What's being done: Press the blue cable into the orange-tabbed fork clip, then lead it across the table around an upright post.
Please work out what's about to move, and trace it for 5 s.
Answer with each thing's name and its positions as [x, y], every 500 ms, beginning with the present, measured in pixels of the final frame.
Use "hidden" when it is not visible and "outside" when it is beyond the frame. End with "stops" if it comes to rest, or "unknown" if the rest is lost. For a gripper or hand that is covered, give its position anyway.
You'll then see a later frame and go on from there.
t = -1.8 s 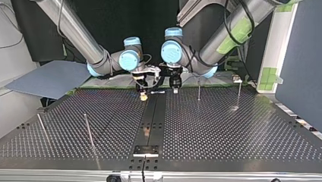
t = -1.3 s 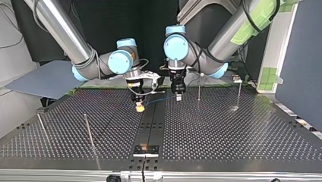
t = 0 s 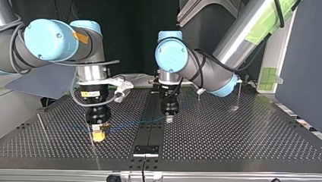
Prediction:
blue cable: [146, 121] [138, 123] [124, 119] [114, 123] [109, 125] [108, 127] [108, 129] [108, 129] [111, 127] [113, 125] [118, 121]
robot's left gripper: [170, 122] [156, 125] [139, 119] [130, 119] [119, 131] [111, 139] [108, 142] [114, 130] [114, 129] [117, 125] [117, 124]
robot's right gripper: [101, 133] [88, 134] [69, 136] [57, 136] [47, 136] [43, 133] [43, 128] [51, 124] [52, 123] [60, 115] [72, 104]

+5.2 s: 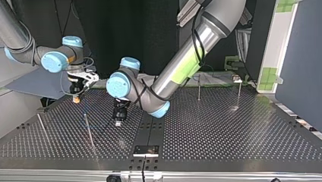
blue cable: [120, 120] [123, 117] [125, 117] [124, 117] [124, 117] [123, 117] [122, 117] [124, 115] [126, 114] stops
robot's left gripper: [118, 124] [118, 122] [119, 121] [119, 121] [119, 122] [119, 122] [119, 122] [120, 122] [129, 117] stops
robot's right gripper: [79, 98] [84, 93] [86, 86] [83, 82] [81, 77] [78, 75] [73, 77] [77, 76] [81, 75] [83, 75] [84, 75]

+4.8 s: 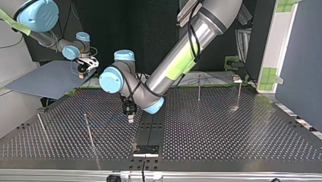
blue cable: [127, 114] [127, 114] [127, 114] [128, 110] [128, 108] [130, 108] stops
robot's left gripper: [131, 118] [128, 119] [127, 122] [123, 111] [116, 108] [102, 106] [92, 103] [100, 108] [99, 107] [103, 107] [117, 113]

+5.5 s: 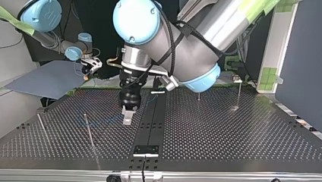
robot's left gripper: [126, 118] [129, 114] [144, 106] [151, 94] [154, 78] [159, 66] [164, 57] [166, 49] [173, 42] [178, 34] [177, 39]

